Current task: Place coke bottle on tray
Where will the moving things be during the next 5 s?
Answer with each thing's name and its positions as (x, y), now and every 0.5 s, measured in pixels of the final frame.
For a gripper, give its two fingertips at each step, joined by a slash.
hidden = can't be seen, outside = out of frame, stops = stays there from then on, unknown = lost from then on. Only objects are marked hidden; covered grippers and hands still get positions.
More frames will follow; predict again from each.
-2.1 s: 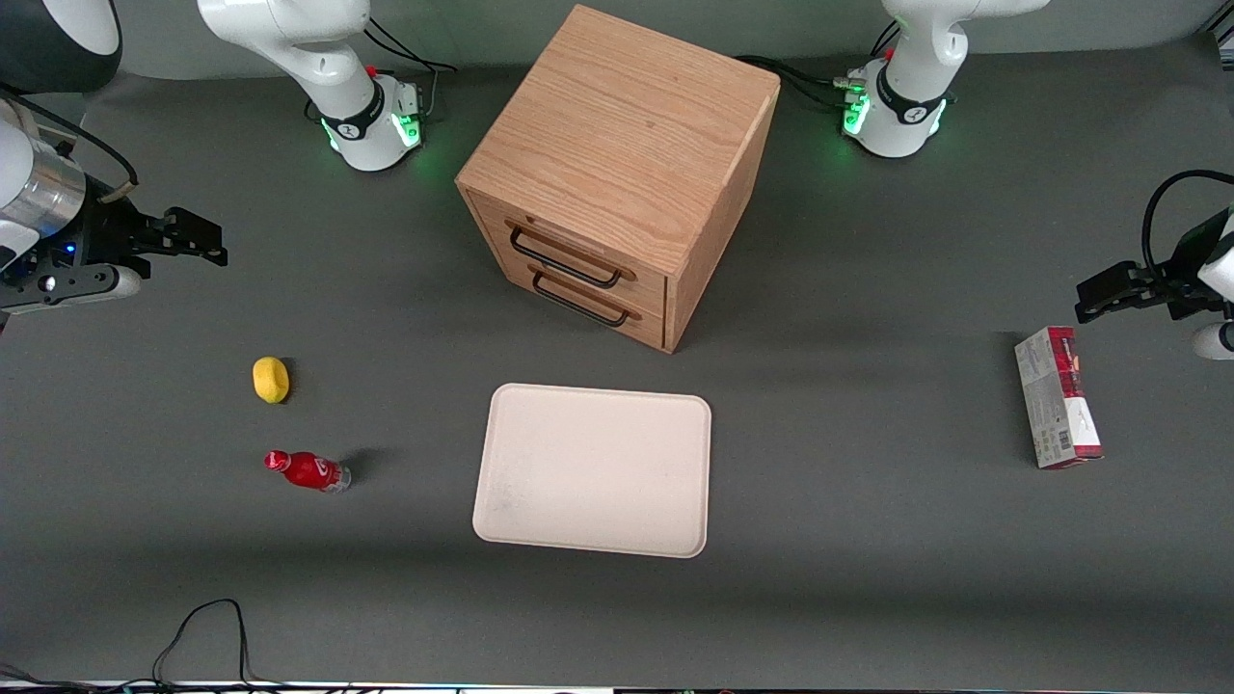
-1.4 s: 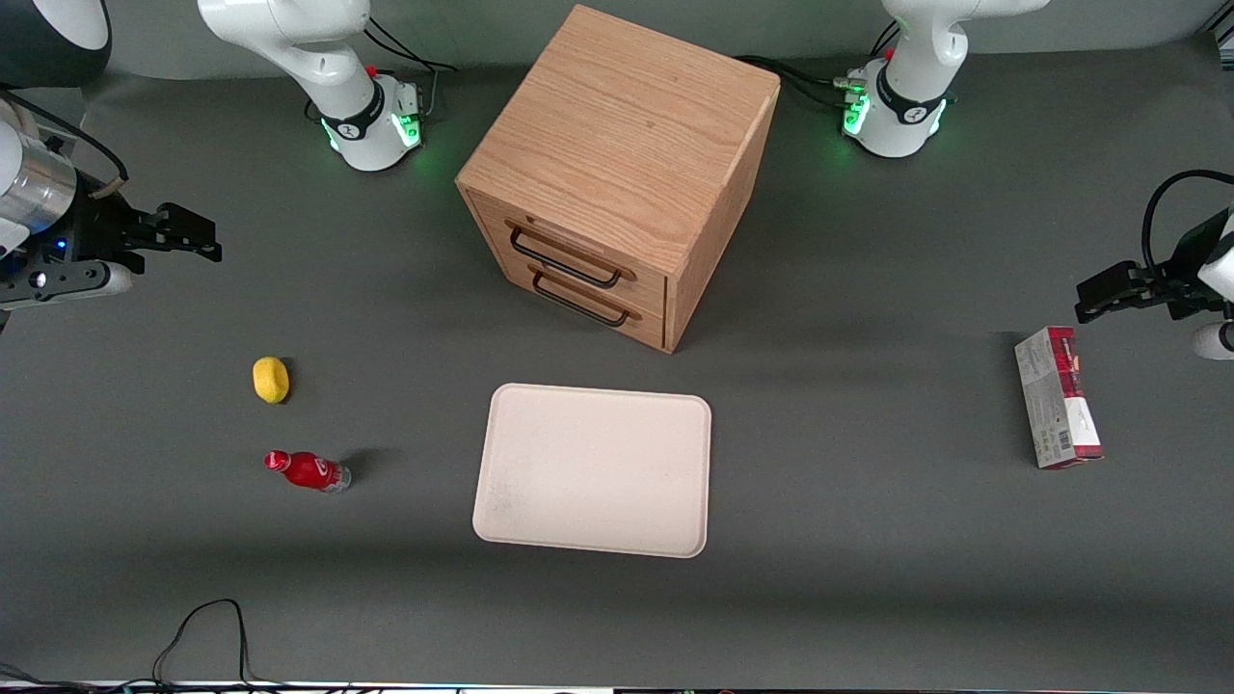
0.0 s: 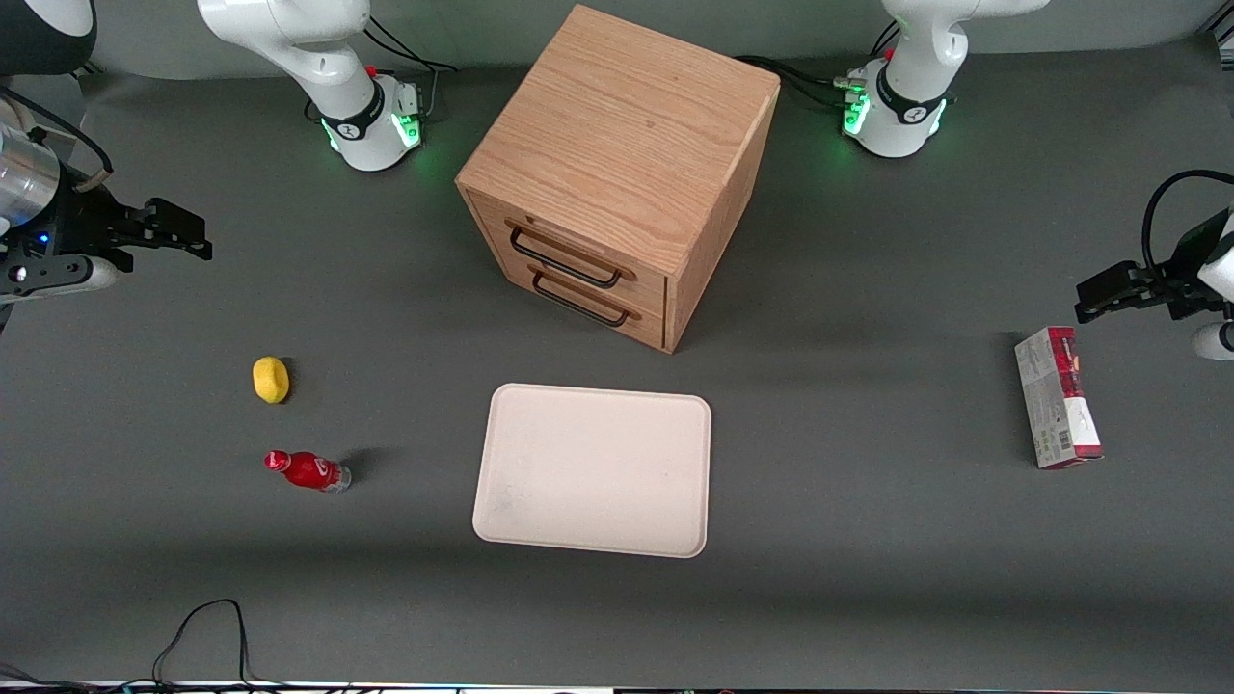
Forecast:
gripper: (135, 265)/(207, 253) (135, 279)/(207, 268) (137, 274)/(209, 262) (137, 273)/(208, 262) (135, 272)/(207, 261) (136, 274)/(207, 264) (129, 371)/(202, 362) (149, 417)/(220, 409) (226, 459)/(286, 453) (253, 459)/(310, 454) (254, 459)/(310, 454)

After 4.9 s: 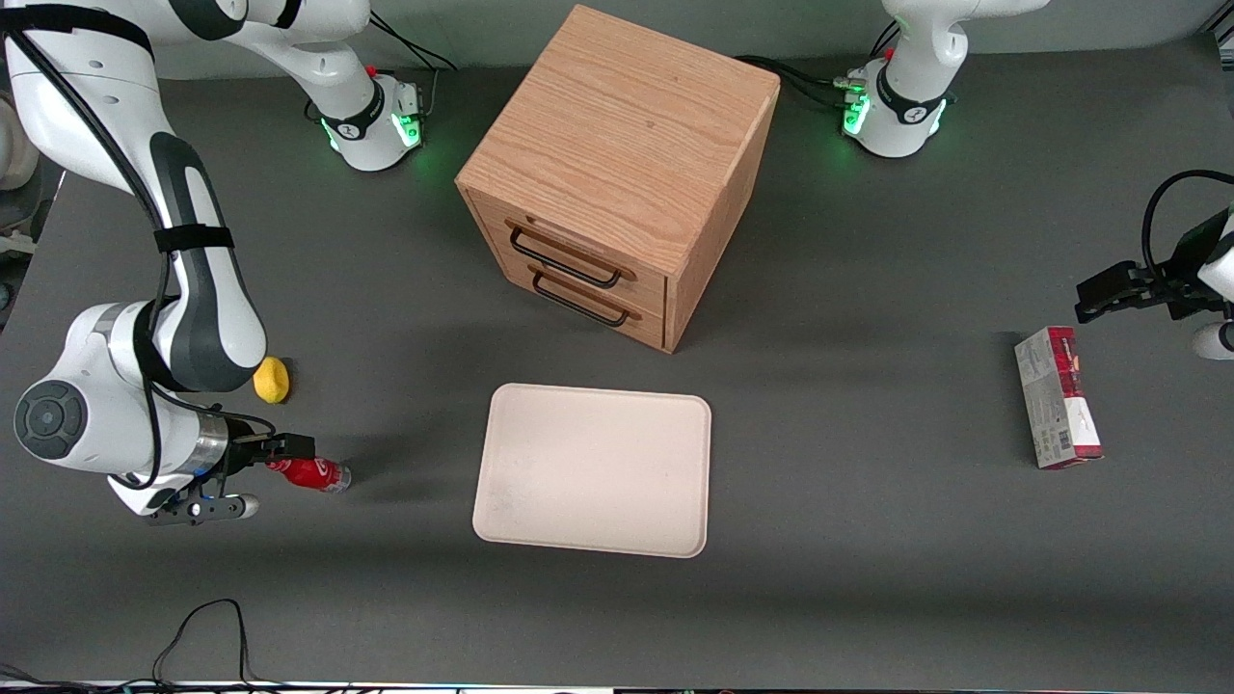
red coke bottle: (310, 470) (310, 470) (308, 468) (300, 454) (256, 362) (234, 298) (312, 360) (391, 422) (453, 463) (485, 482) (489, 485)
gripper: (254, 459)/(310, 454) (267, 459)/(304, 455) (278, 458)/(296, 456) (266, 445)/(285, 443) (179, 323)/(201, 319) (174, 261)/(196, 257) (214, 297)/(237, 293) (338, 400)/(359, 400) (449, 453)/(469, 456) (469, 465)/(488, 468) (468, 466)/(488, 469)

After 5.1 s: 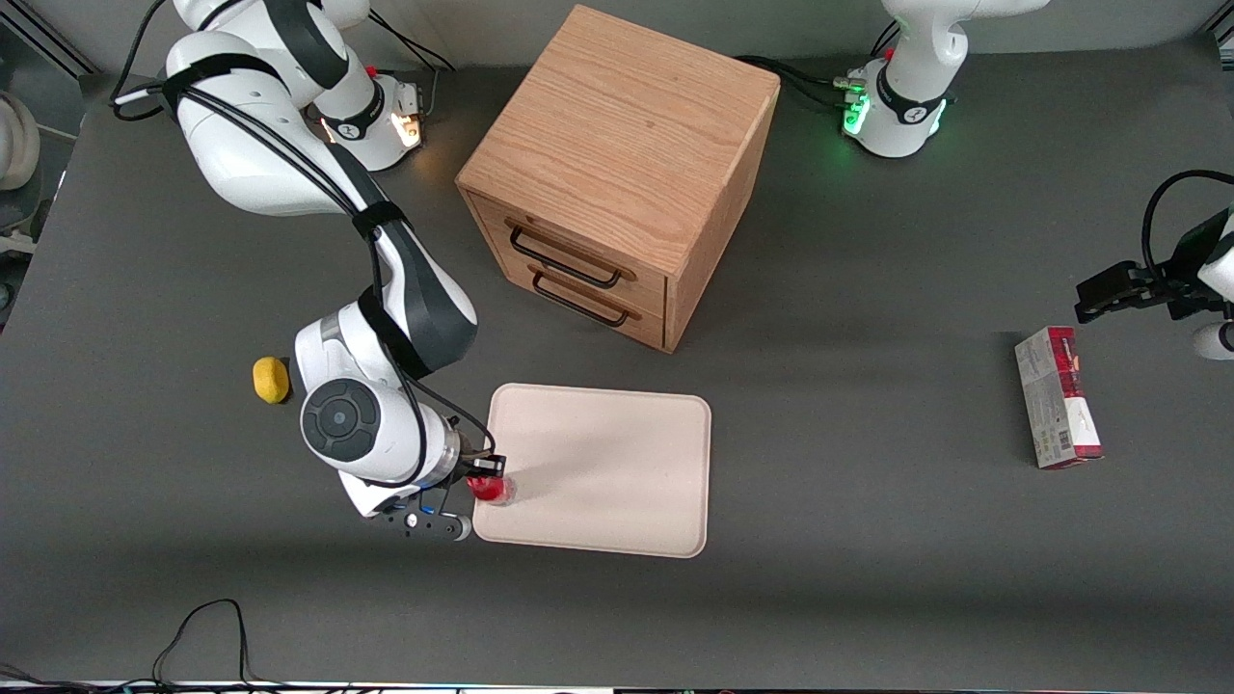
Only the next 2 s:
gripper: (462, 467)/(491, 471) (444, 465)/(502, 474) (423, 468)/(482, 478) (303, 402)/(368, 402) (210, 294)/(278, 286)

